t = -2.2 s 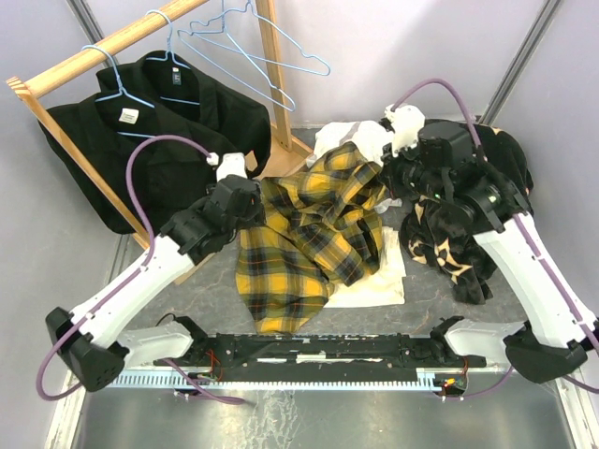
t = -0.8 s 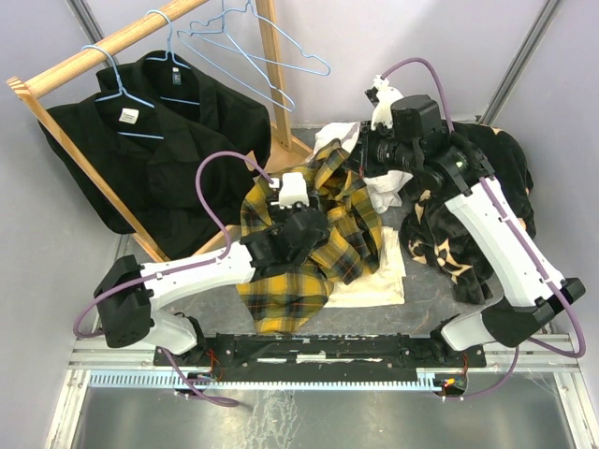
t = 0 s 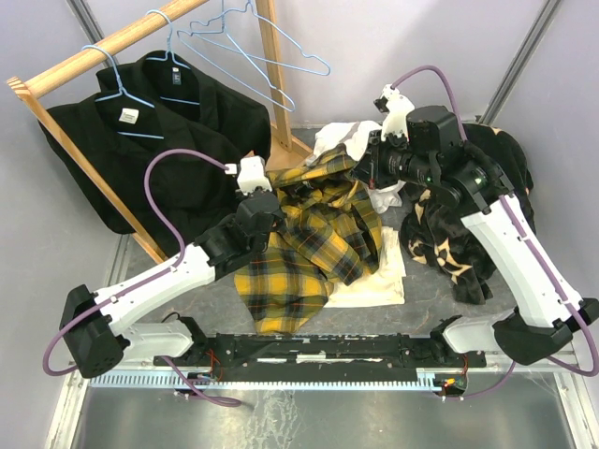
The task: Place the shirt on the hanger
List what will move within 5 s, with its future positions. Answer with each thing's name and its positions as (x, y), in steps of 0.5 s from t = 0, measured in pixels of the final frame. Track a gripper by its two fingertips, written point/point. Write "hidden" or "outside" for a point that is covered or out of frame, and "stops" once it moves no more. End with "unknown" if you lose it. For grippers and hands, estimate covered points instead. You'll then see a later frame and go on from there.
yellow plaid shirt: (307, 238) (301, 220) (314, 135) (314, 133) (324, 148) (321, 247) (320, 268) (320, 271) stops
robot's left gripper: (272, 191)/(272, 191) (267, 141)/(267, 141) (244, 59)/(244, 59) (240, 39)/(240, 39) (248, 62)/(248, 62) (266, 193)/(266, 193) (275, 237)/(275, 237) (273, 235)/(276, 235) (284, 257)/(286, 258) (264, 244)/(289, 246) (248, 247)/(280, 250)
robot's right gripper: (353, 172)/(353, 172) (364, 133)/(364, 133) (406, 7)/(406, 7) outside (424, 13)/(424, 13) (368, 162)/(368, 162) (357, 210)/(357, 210) (358, 215)/(358, 215) (348, 251)/(348, 251) (342, 232)/(365, 227) (356, 237)/(386, 231)

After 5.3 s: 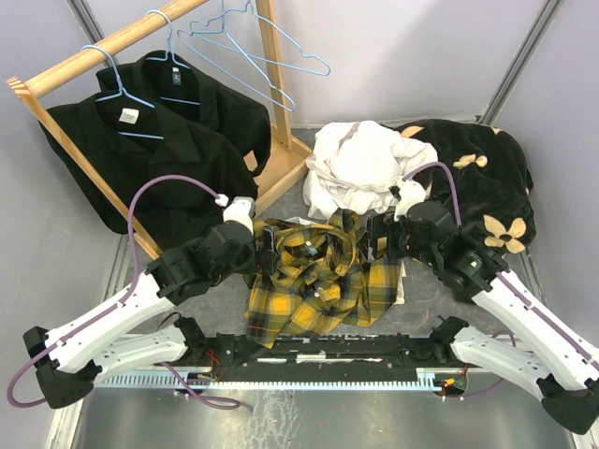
light blue wire hanger: (234, 56) (234, 56) (234, 56) (234, 56) (234, 56) (234, 55) (238, 56) (260, 68) (296, 95) (349, 158) (347, 216)
robot's left gripper: (245, 252)/(277, 255) (237, 260)/(270, 264) (220, 248)/(255, 250) (213, 244)/(246, 245) (212, 244)/(245, 246) (213, 245)/(245, 246) (213, 245)/(245, 246) (210, 244)/(241, 245) (202, 237)/(235, 239) (222, 222)/(255, 234) (242, 203)/(273, 225)
robot's right gripper: (358, 243)/(388, 236) (350, 216)/(382, 204) (304, 139)/(335, 128) (265, 98)/(288, 85) (264, 97)/(277, 88) (271, 93)/(271, 93) (265, 88)/(265, 88) (288, 99)/(288, 99) (342, 146)/(342, 146) (402, 212)/(402, 212) (400, 250)/(400, 250)

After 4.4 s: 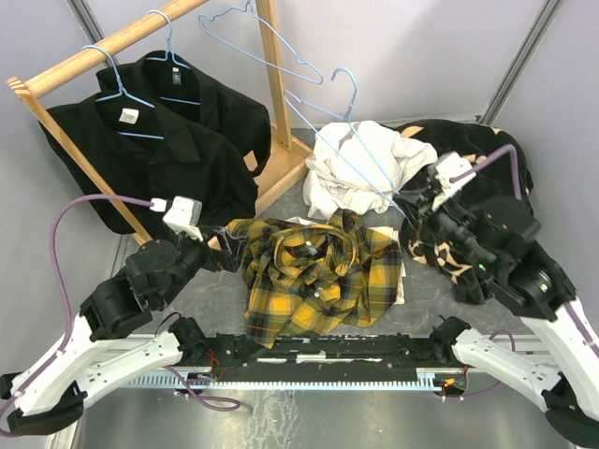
light blue wire hanger: (347, 141) (353, 212) (330, 228) (323, 232) (319, 231) (312, 229) (304, 221) (309, 221) (322, 231) (320, 231) (330, 238)
robot's left gripper: (215, 227)/(248, 236) (238, 207)/(269, 227) (253, 197)/(281, 224) (269, 203)/(292, 231) (267, 204)/(285, 224) (271, 225)/(271, 225) (272, 226)/(272, 226) (276, 224)/(276, 224) (282, 229)/(282, 229) (279, 227)/(279, 227) (258, 208)/(277, 232)
robot's right gripper: (392, 194)/(392, 194) (405, 246)/(405, 246) (388, 254)/(388, 254) (379, 259)/(379, 259) (382, 258)/(382, 258) (379, 244)/(379, 244) (372, 228)/(380, 210) (364, 221)/(376, 199) (340, 226)/(348, 205) (328, 225)/(328, 225) (336, 235)/(336, 235)

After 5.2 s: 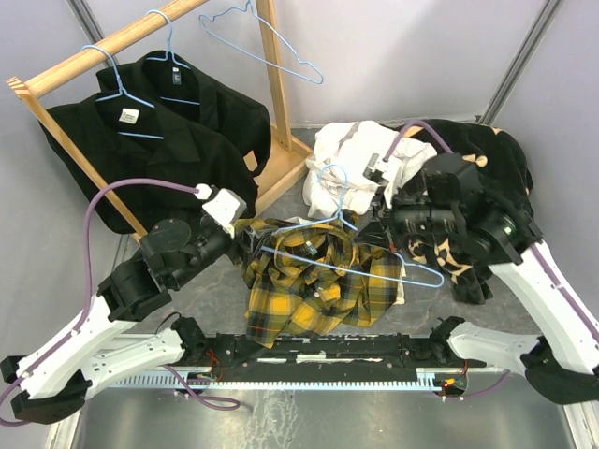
light blue wire hanger: (343, 242) (370, 228) (379, 226) (388, 224) (399, 220) (401, 223) (401, 223) (408, 220) (416, 233) (407, 258) (394, 264)
robot's left gripper: (249, 208)/(272, 228) (245, 229)/(273, 235) (249, 242)/(282, 247) (257, 249)/(286, 254) (261, 237)/(291, 240) (271, 259)/(291, 258) (270, 262)/(284, 260) (270, 257)/(270, 257) (259, 234)/(259, 234) (257, 227)/(257, 227) (258, 227)/(258, 227)
robot's right gripper: (352, 237)/(352, 237) (378, 227)/(378, 227) (389, 219)/(389, 219) (386, 229)/(386, 229) (403, 220)/(403, 220) (406, 224)/(406, 224) (406, 225)/(406, 225) (413, 221)/(413, 221) (428, 233)/(428, 233) (415, 258)/(415, 258) (403, 264)/(403, 264)

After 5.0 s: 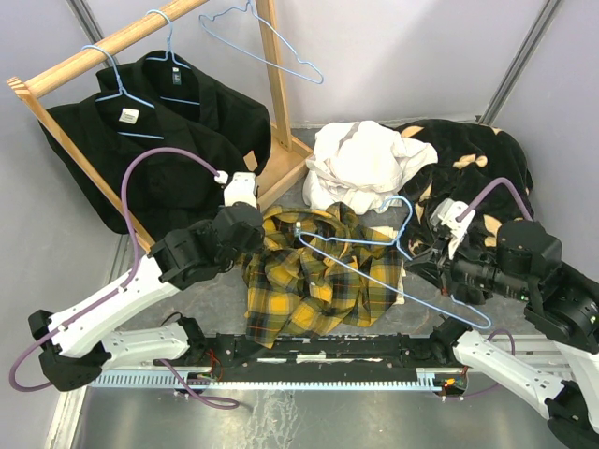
yellow plaid shirt: (316, 269) (316, 269) (316, 269) (316, 268) (320, 265) (318, 260) (317, 259) (316, 253) (315, 249) (314, 257) (316, 265)
light blue wire hanger: (393, 265) (378, 256) (356, 241) (337, 234) (327, 230) (325, 228) (321, 228) (323, 222) (325, 223) (325, 243) (326, 256)
robot's left gripper: (258, 227)/(258, 227) (270, 226)/(270, 226) (290, 219)/(290, 219) (309, 219)/(309, 219) (324, 227)/(324, 227) (330, 225)/(330, 225) (326, 216)/(326, 216) (335, 217)/(343, 222) (311, 201)/(341, 229) (273, 203)/(295, 235) (293, 242)/(302, 268)
robot's right gripper: (403, 264)/(403, 264) (391, 257)/(391, 257) (362, 237)/(362, 237) (337, 235)/(337, 235) (332, 222)/(332, 222) (335, 223)/(335, 223) (331, 227)/(331, 227) (329, 220)/(329, 220) (335, 220)/(335, 220) (332, 237)/(332, 237) (330, 256)/(330, 256)

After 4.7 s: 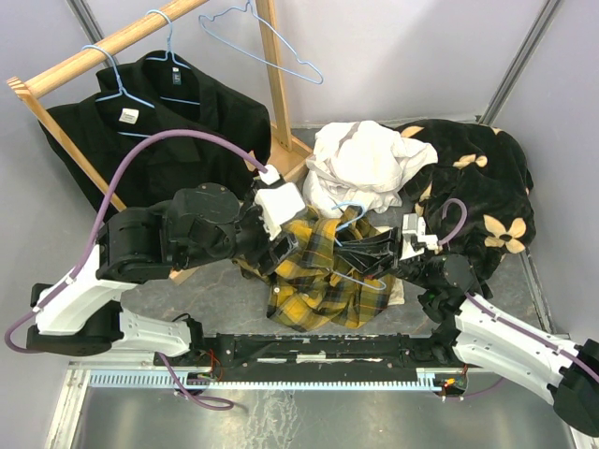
yellow plaid shirt: (314, 262) (316, 267) (315, 270) (313, 272) (310, 273) (303, 274) (304, 272) (307, 271) (307, 270) (307, 271) (311, 269)
light blue wire hanger: (324, 253) (328, 259) (326, 265) (324, 270) (321, 268) (314, 260) (304, 240) (301, 222) (300, 219) (302, 223) (307, 223)
robot's left gripper: (284, 217)/(299, 249) (298, 247)/(305, 270) (287, 243)/(295, 267) (296, 243)/(302, 268) (308, 266)/(308, 268) (303, 263)/(303, 263) (292, 238)/(292, 238) (294, 223)/(294, 223) (294, 222)/(294, 222) (296, 225)/(296, 225) (297, 230)/(297, 230)
robot's right gripper: (330, 247)/(330, 247) (331, 260)/(331, 260) (334, 266)/(334, 266) (335, 271)/(335, 271) (334, 272)/(334, 272) (358, 248)/(363, 234) (395, 245)/(408, 241) (361, 238)/(373, 239) (334, 244)/(345, 246) (345, 250)/(345, 250) (363, 218)/(363, 218)

